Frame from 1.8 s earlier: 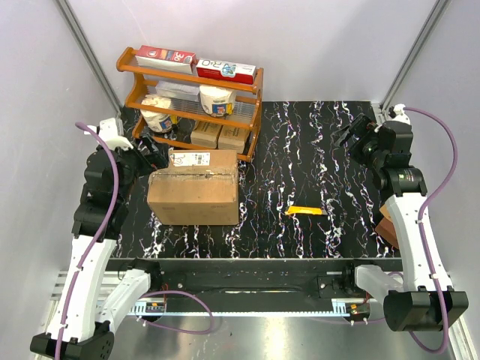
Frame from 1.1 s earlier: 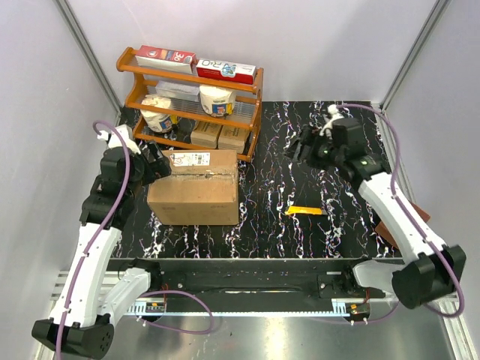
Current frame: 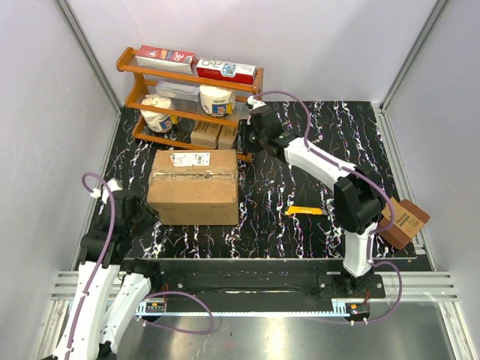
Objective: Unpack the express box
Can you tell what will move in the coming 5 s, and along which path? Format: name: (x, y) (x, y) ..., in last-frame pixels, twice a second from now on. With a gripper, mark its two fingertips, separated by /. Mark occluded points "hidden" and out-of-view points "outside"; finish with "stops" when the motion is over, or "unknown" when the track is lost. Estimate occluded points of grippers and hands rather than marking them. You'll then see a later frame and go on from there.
yellow utility knife: (306, 211) (306, 211) (306, 211) (306, 211) (306, 211) (306, 211) (306, 210) (306, 209) (293, 183) (261, 144) (239, 146)
robot's left gripper: (149, 218)/(156, 213) (150, 202)/(164, 193) (140, 191)/(160, 177) (152, 177)/(174, 168) (162, 171)/(184, 165) (162, 171)/(184, 166) (159, 172)/(181, 166) (155, 172)/(178, 166) (157, 172)/(180, 167) (182, 158)/(197, 159) (220, 151)/(225, 156)
robot's right gripper: (234, 147)/(241, 146) (235, 164)/(243, 162) (245, 165)/(257, 164) (277, 153)/(301, 160) (304, 183)/(319, 199) (305, 198)/(314, 215) (307, 201)/(314, 215) (309, 206)/(312, 212) (300, 186)/(301, 188) (257, 127)/(258, 127) (230, 141)/(230, 140)

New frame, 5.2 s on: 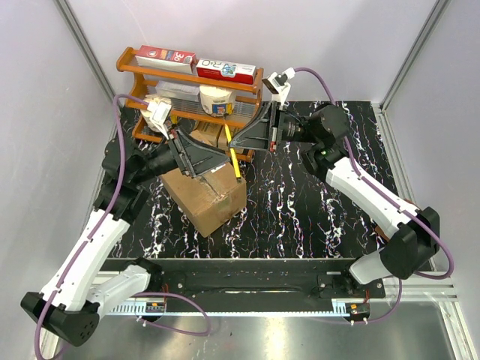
yellow utility knife: (233, 153) (231, 153) (227, 152) (206, 141) (200, 138) (203, 139) (206, 135) (217, 147) (223, 174) (224, 187) (226, 193)
robot's left gripper: (225, 151)/(229, 155) (240, 155)/(241, 156) (236, 153)/(238, 153) (209, 138)/(213, 136) (206, 139)/(209, 136) (209, 141)/(212, 138) (198, 142)/(216, 134) (175, 137)/(198, 156) (206, 161)/(210, 189) (213, 179)/(213, 187) (210, 188)/(210, 188)
robot's right gripper: (228, 142)/(227, 142) (226, 143)/(226, 142) (229, 142)/(232, 138) (234, 156)/(246, 146) (206, 167)/(221, 153) (207, 153)/(217, 145) (216, 147)/(216, 147) (233, 159)/(233, 159) (242, 185)/(242, 185) (242, 194)/(242, 194) (243, 199)/(243, 199)

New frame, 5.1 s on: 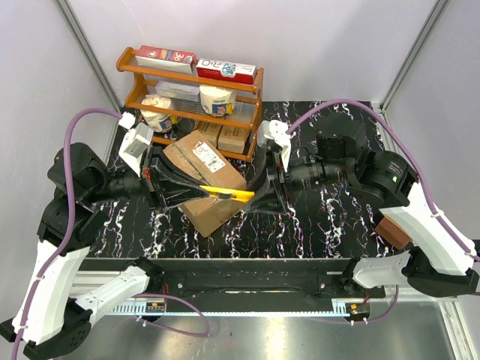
yellow utility knife: (227, 194) (222, 158) (228, 129) (234, 119) (232, 120) (229, 123) (229, 129) (229, 144) (219, 149) (206, 144) (194, 138)
robot's left gripper: (210, 187)/(210, 187) (202, 160)/(202, 160) (207, 126)/(207, 126) (213, 123)/(213, 123) (212, 124)/(212, 124) (211, 124)/(211, 124) (206, 120)/(214, 129) (162, 151)/(184, 139) (156, 172)/(175, 156) (150, 174)/(168, 159) (153, 170)/(169, 155)
robot's right gripper: (243, 205)/(243, 191) (228, 172)/(238, 142) (210, 143)/(215, 123) (224, 128)/(225, 113) (224, 128)/(224, 117) (221, 121)/(222, 119) (223, 125)/(224, 124) (233, 137)/(234, 137) (222, 145)/(223, 145) (202, 145)/(202, 145) (190, 134)/(191, 134)

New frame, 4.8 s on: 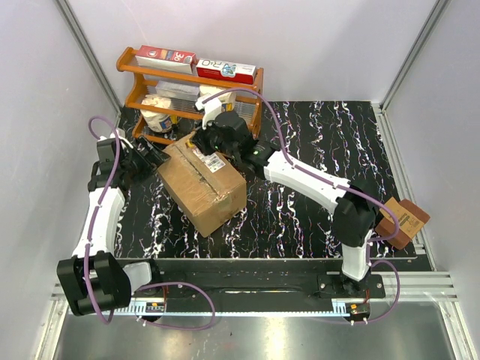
yellow utility knife: (197, 141) (192, 138) (190, 138) (189, 138) (191, 142) hidden hidden hidden hidden (201, 167) (208, 174)
robot's left gripper: (152, 172)/(168, 156) (156, 168)/(170, 152) (155, 163)/(169, 147) (158, 162)/(170, 145) (158, 167)/(169, 152) (161, 168)/(170, 152) (161, 167)/(167, 153) stops
robot's right gripper: (194, 138)/(194, 137) (188, 138)/(189, 137) (186, 135)/(186, 135) (187, 135)/(188, 134) (187, 136)/(188, 136) (187, 139)/(188, 139) (191, 143)/(192, 143) (195, 146)/(196, 146) (198, 155)/(199, 154) (201, 161)/(202, 161) (210, 172)/(211, 171)

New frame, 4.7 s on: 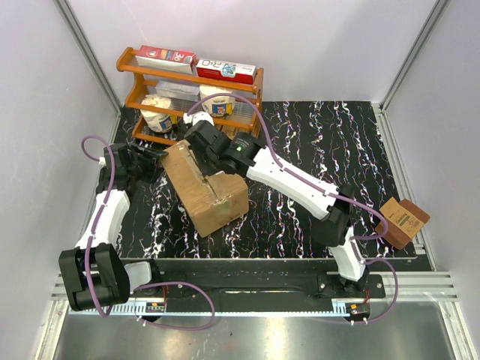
large taped cardboard box: (205, 184) (205, 184) (205, 184) (205, 184) (209, 186) (213, 188) (217, 190) (230, 188) (237, 185) stops
yellow utility knife: (205, 170) (211, 177) (219, 185) (232, 197) (240, 194) (247, 190) (254, 187) (265, 193) hidden hidden (234, 177)
robot's left gripper: (162, 168)/(165, 154) (162, 168)/(165, 154) (162, 168)/(165, 154) (162, 168)/(165, 154) (162, 173)/(170, 153) (174, 174)/(183, 159) (190, 170)/(199, 159) (213, 158)/(222, 150) (221, 150)/(233, 143) (183, 163)/(201, 158) (191, 185)/(200, 182)
robot's right gripper: (205, 167)/(206, 166) (212, 175)/(213, 174) (216, 181)/(217, 181) (231, 193)/(232, 193) (248, 171)/(249, 170) (249, 165)/(249, 164) (253, 184)/(254, 183) (263, 188)/(264, 188) (274, 181)/(275, 181) (278, 157)/(279, 157) (231, 173)/(232, 172)

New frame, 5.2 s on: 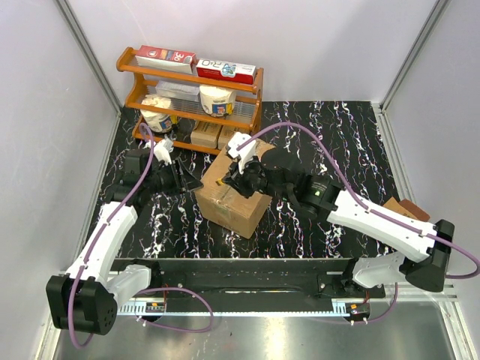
yellow utility knife: (227, 180) (225, 193) hidden hidden hidden hidden hidden hidden hidden hidden hidden
robot's right gripper: (225, 176)/(226, 176) (220, 193)/(220, 192) (218, 195)/(219, 194) (223, 197)/(223, 196) (227, 198)/(227, 197) (219, 196)/(219, 195) (220, 197)/(220, 196) (230, 201)/(230, 200) (239, 204)/(240, 203) (245, 202)/(245, 201) (225, 196)/(225, 195)

